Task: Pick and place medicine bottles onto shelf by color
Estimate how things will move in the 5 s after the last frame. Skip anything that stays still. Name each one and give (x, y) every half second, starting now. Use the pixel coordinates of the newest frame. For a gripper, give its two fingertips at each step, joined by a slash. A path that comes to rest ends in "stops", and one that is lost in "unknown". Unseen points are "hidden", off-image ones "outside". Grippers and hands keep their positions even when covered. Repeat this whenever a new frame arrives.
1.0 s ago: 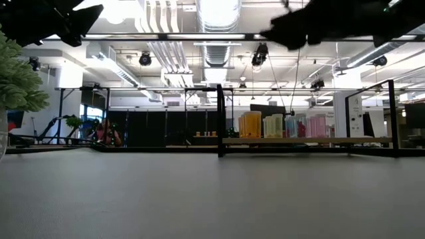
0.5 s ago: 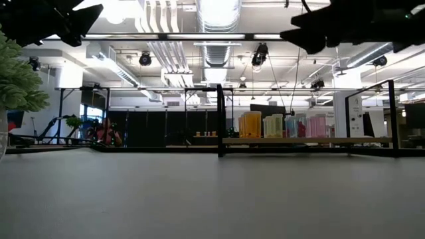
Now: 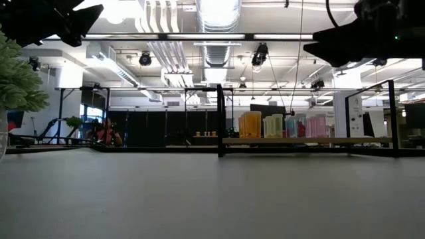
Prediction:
robot's left gripper: (105, 10)/outside (105, 10)/outside (105, 10)/outside (105, 10)/outside (105, 10)/outside (107, 20)/(105, 6) (114, 45)/(114, 36) (115, 54)/(116, 48) stops
robot's right gripper: (315, 28)/(306, 39) (327, 30)/(319, 40) (328, 43)/(322, 50) (335, 35)/(328, 45) (336, 32)/(330, 42) (336, 32)/(330, 42) (336, 32)/(330, 42) (336, 32)/(330, 42) (335, 35)/(328, 45) stops

